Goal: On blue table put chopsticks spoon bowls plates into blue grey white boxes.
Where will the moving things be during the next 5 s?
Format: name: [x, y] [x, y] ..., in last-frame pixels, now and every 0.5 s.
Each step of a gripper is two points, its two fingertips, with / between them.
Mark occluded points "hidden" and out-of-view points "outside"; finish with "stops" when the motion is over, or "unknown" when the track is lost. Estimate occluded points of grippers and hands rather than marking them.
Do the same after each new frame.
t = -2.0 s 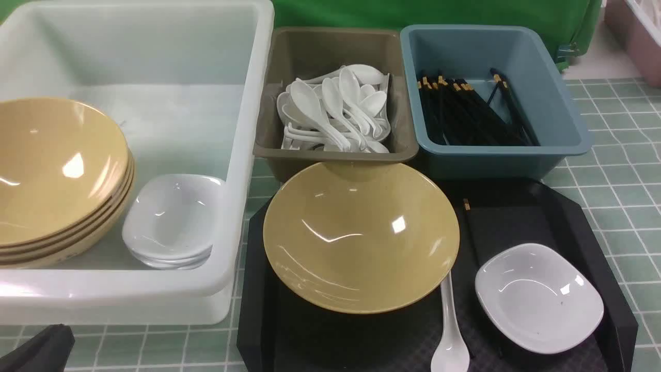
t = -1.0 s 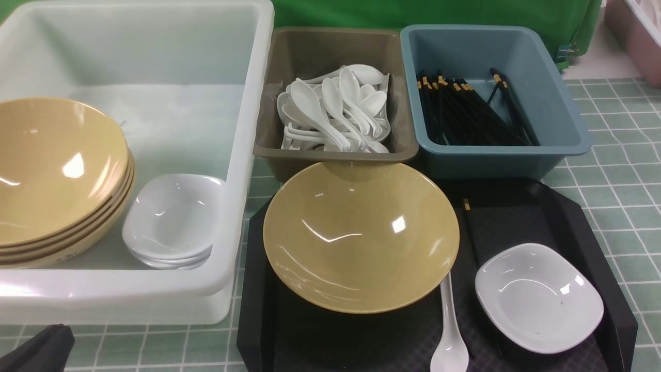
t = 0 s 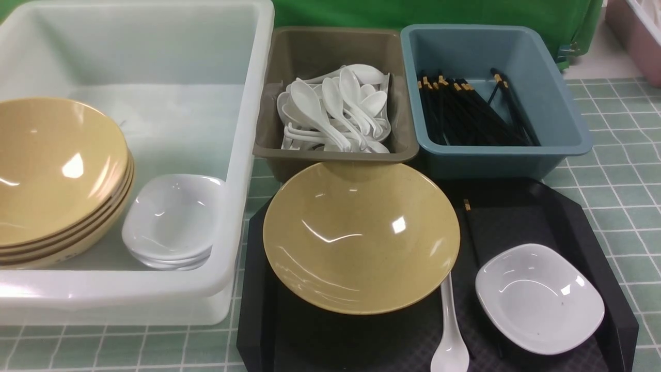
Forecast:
yellow bowl: [362, 237] [362, 237] [362, 237] [362, 237] [362, 237] [374, 270] [376, 265] [379, 259] [382, 238] [345, 198] [144, 90]
robot's left gripper: outside outside [111, 45]/[111, 45] [335, 174]/[335, 174] [366, 270]/[367, 270] [418, 320]/[418, 320] [332, 195]/[353, 210] [323, 210]/[353, 234] [331, 205]/[355, 222] [336, 138]/[337, 138] [101, 15]/[102, 15]
robot's right gripper: outside outside outside [638, 330]/[641, 328] [628, 328]/[631, 326] [628, 325]/[631, 323] [628, 321]/[631, 319] stops

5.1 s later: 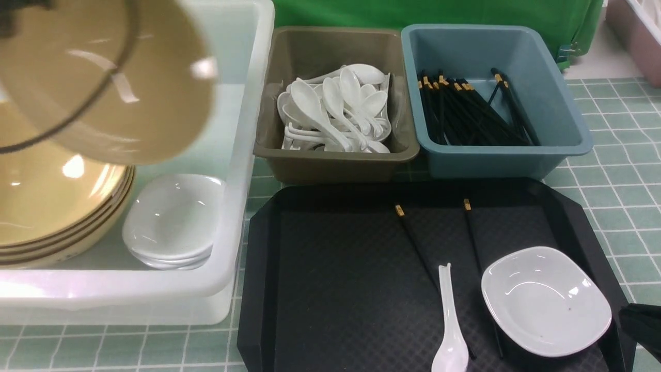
yellow bowl: [104, 68] [43, 122] [40, 149] [31, 163] stops
small white square dish: [545, 301] [545, 301] [545, 301] [545, 301] [545, 301] [545, 301] [527, 267] [505, 274] [500, 274] [385, 158] [202, 163]
black chopstick with gold band: [482, 276] [482, 276] [482, 276] [482, 276] [482, 276] [482, 276] [482, 276] [480, 276] [468, 276] stops
robot's left gripper: [4, 26]/[5, 26] outside outside outside outside/[6, 76] [15, 220]/[15, 220] [1, 211]/[1, 211] outside outside outside [6, 212]/[7, 212]
robot's right gripper: [626, 320]/[633, 315] [626, 320]/[634, 314] [625, 319]/[634, 314] [625, 318]/[634, 312] [607, 330]/[623, 322] [539, 263]/[569, 242] [538, 281]/[557, 272] [537, 246]/[542, 244] [520, 275]/[538, 268] [443, 139]/[449, 137] [200, 144]/[205, 140]

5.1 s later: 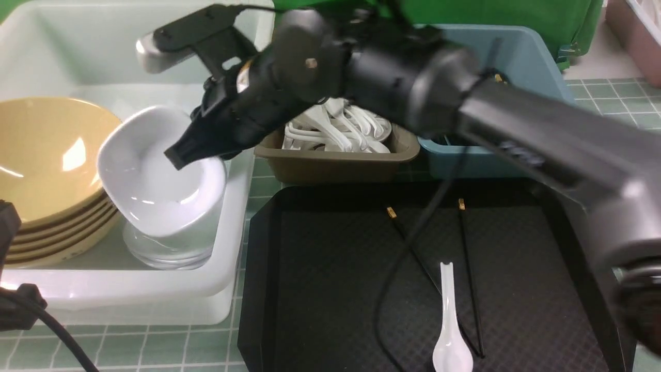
small white square dish: [162, 170] [167, 195] [171, 215] stops
white soup spoon: [450, 322] [445, 322] [441, 322] [443, 322] [438, 307] [403, 241] [368, 175] [340, 122] stops
black chopstick with gold band: [470, 276] [470, 276] [470, 276] [470, 276] [470, 276] [471, 276] [472, 277] [471, 275] [463, 264] [467, 179] [472, 105]
black chopstick with gold band: [432, 280] [432, 280] [432, 280] [431, 280] [426, 280] [414, 279] [402, 278] [392, 277] stops
robot's left gripper: [6, 212]/[7, 212] [6, 211]/[6, 212] [10, 216]/[10, 216] [8, 210]/[8, 210] [11, 217]/[12, 217] [8, 214]/[8, 214] [7, 213]/[8, 213] [7, 213]/[8, 213] [10, 216]/[11, 216] [10, 216]/[10, 216] [18, 223]/[18, 223]
robot's right gripper: [203, 151]/[209, 147] [199, 165]/[219, 153] [308, 161]/[334, 141] [431, 299]/[456, 285] [442, 308]/[446, 306] [378, 98]/[383, 96] [350, 136]/[372, 125] [454, 277]/[476, 261] [457, 289]/[460, 286] [455, 30]/[460, 27] [429, 171]/[451, 158]

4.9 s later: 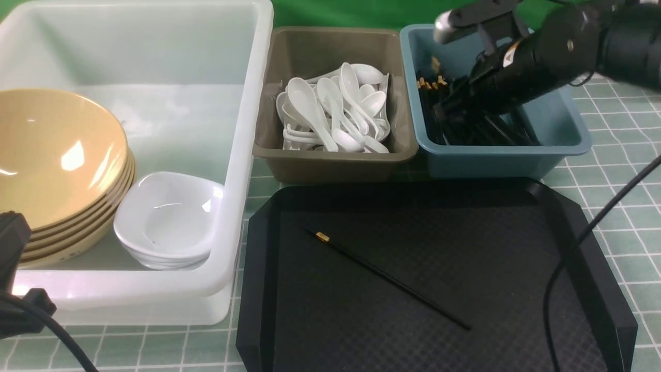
black chopstick with gold band: [388, 280] [392, 272] [425, 212] [479, 89] [492, 113] stops
robot's left gripper: [18, 223]/[18, 224] [17, 222]/[17, 222] [15, 220]/[15, 220] [18, 227]/[18, 227] [34, 245]/[34, 245] [38, 249]/[38, 249] [45, 258]/[45, 258] [60, 277]/[60, 277] [65, 286]/[65, 286] [70, 310]/[70, 310] [54, 339]/[54, 339]
robot's right gripper: [447, 111]/[470, 102] [373, 271]/[385, 251] [375, 211]/[377, 207] [461, 69]/[477, 63] [554, 16]/[560, 14] [604, 178]/[607, 175] outside outside outside stops

